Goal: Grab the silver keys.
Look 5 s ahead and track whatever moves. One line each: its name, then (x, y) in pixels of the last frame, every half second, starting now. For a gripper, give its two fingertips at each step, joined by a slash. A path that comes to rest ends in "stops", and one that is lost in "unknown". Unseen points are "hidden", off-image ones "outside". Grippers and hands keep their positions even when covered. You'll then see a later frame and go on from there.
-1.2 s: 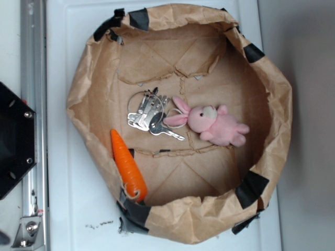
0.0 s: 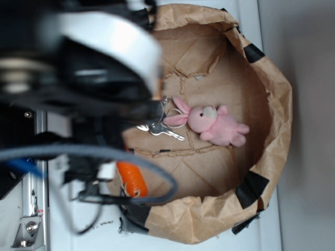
robot's right gripper: (112, 85)/(105, 155) (165, 83)/(142, 142) (188, 82)/(159, 130) (191, 65)/(165, 109) (192, 65)/(165, 109) (192, 65)/(166, 108) (183, 56)/(152, 92) (173, 59)/(141, 91) (164, 62)/(134, 94) (168, 72)/(139, 105) (160, 77)/(132, 110)

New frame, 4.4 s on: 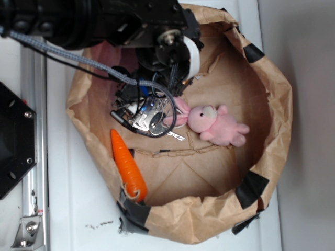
silver keys: (151, 115) (151, 115) (151, 115) (151, 115) (151, 115) (151, 115) (152, 116) (154, 117) (157, 117) (166, 116) hidden
robot's right gripper: (167, 70)/(138, 103) (161, 77)/(133, 110) (160, 81)/(130, 113) (158, 93)/(128, 124) (158, 92)/(129, 124) (157, 92)/(130, 124) (149, 100)/(134, 118) (147, 104)/(138, 114) (148, 103)/(140, 113) (166, 91)/(160, 103) (160, 55)/(155, 69)

